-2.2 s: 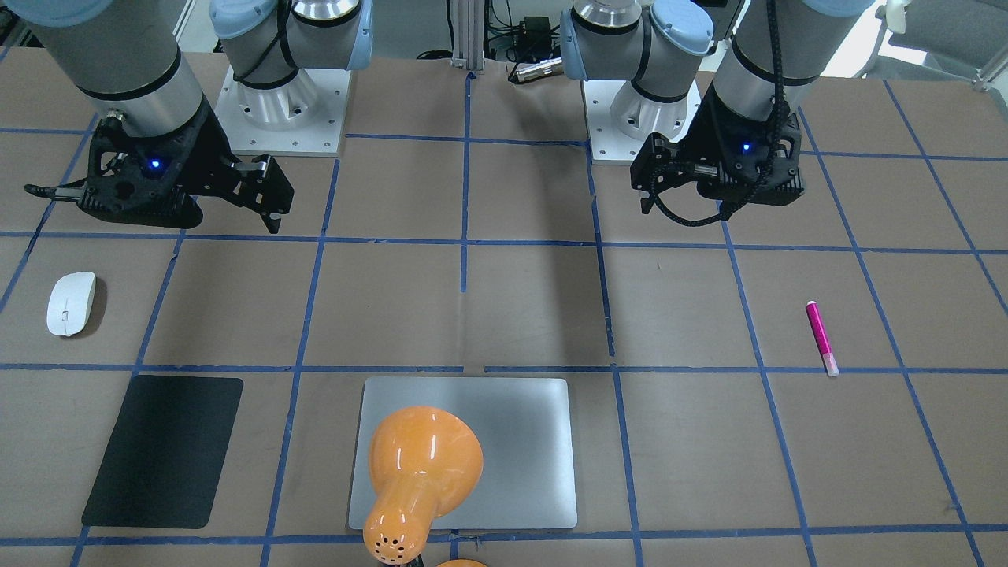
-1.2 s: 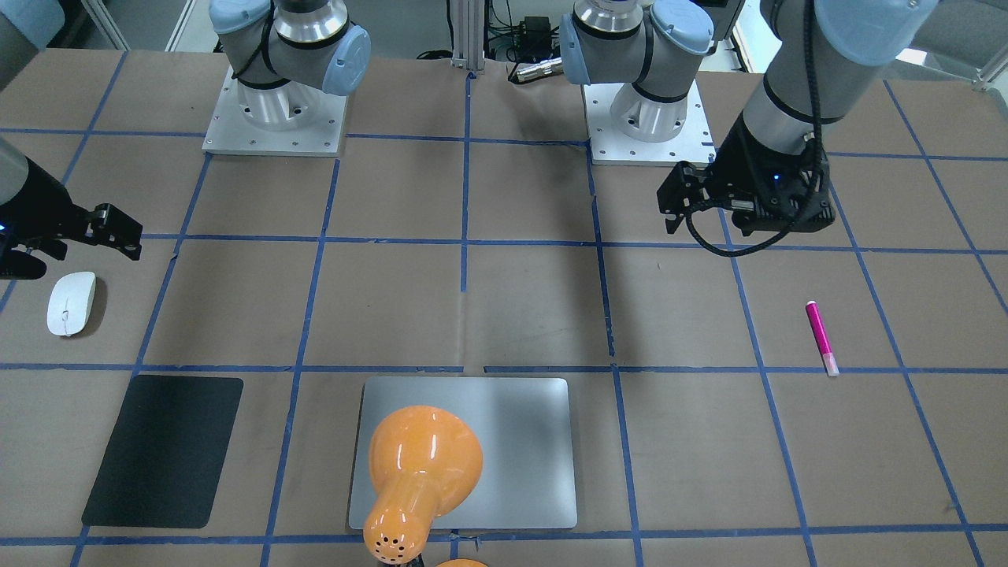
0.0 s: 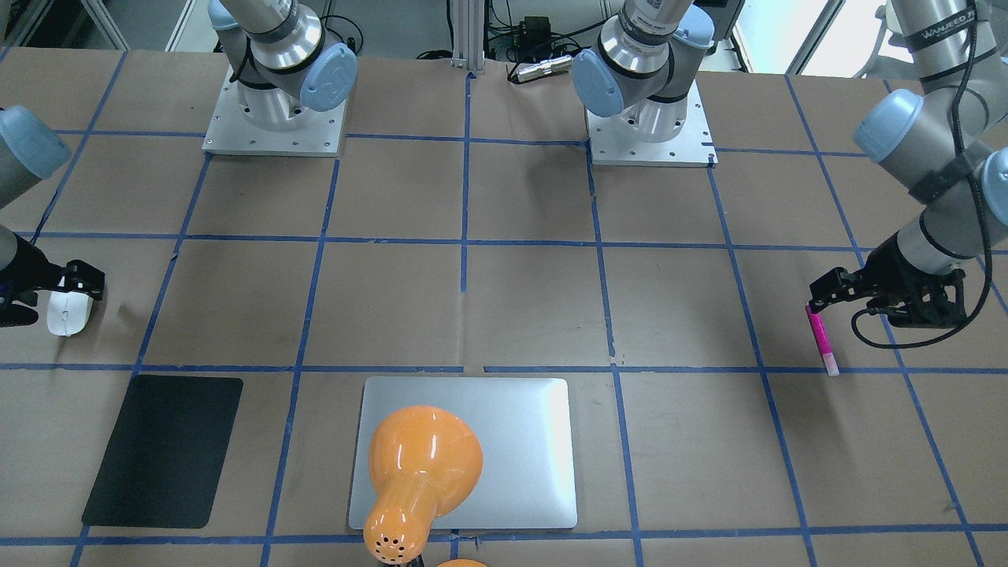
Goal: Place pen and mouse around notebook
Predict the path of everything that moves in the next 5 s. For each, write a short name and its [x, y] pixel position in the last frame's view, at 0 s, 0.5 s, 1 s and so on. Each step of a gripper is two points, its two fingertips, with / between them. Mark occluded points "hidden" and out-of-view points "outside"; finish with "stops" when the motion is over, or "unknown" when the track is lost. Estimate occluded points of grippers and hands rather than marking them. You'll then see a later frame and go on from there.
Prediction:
white computer mouse: [71, 304] [71, 304] [73, 308] [90, 348] [107, 388] [126, 419] [150, 437] stops
pink pen: [822, 339] [822, 339] [822, 338] [824, 337] [826, 335] [818, 337] [798, 345] [729, 344] [648, 340] [568, 336] [497, 326]
robot's left gripper: [865, 310]/[812, 309] [859, 329]/[810, 329] [851, 341]/[805, 340] [830, 348]/[802, 347] [822, 349]/[813, 349] [836, 344]/[827, 344] [806, 355]/[797, 357] [770, 362]/[763, 367] [683, 361]/[677, 368] [578, 339]/[573, 347] [511, 328]/[507, 336]
robot's right gripper: [99, 296]/[39, 301] [103, 302]/[44, 307] [94, 304]/[54, 307] [65, 308]/[22, 309] [93, 359]/[49, 357] [158, 432]/[118, 428] [180, 442]/[138, 437] [180, 446]/[116, 439] [194, 419]/[119, 418] [240, 309]/[153, 313] [301, 244]/[216, 246]

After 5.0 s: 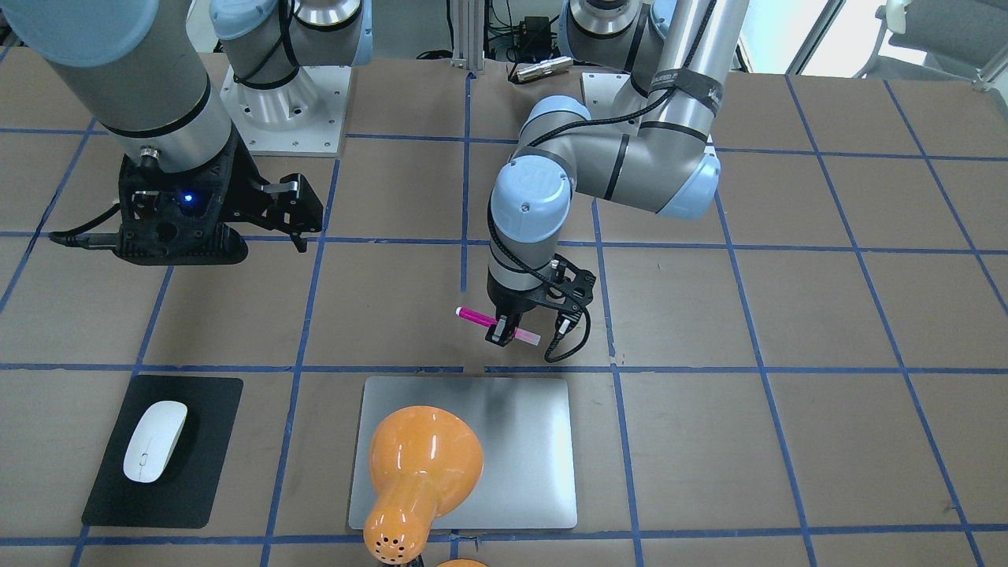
pink pen: [498, 326] [485, 318] [472, 311] [463, 306] stops
robot's left gripper: [512, 328]/[508, 336] [490, 322]/[487, 331] [478, 314]/[475, 323] [473, 307]/[471, 315] [477, 301]/[470, 322] [516, 306]/[480, 343] [598, 319]/[543, 342] [668, 294]/[599, 307] [701, 280]/[629, 288] [744, 260]/[672, 260] [760, 244]/[688, 246]
robot's right gripper: [300, 245]/[216, 247] [305, 247]/[221, 248] [266, 255]/[181, 258] [263, 257]/[178, 260] [263, 258]/[178, 261] [262, 259]/[177, 261] [262, 259]/[178, 261] [262, 260]/[177, 262] [268, 268]/[184, 272] [266, 276]/[182, 279] [259, 273]/[173, 275]

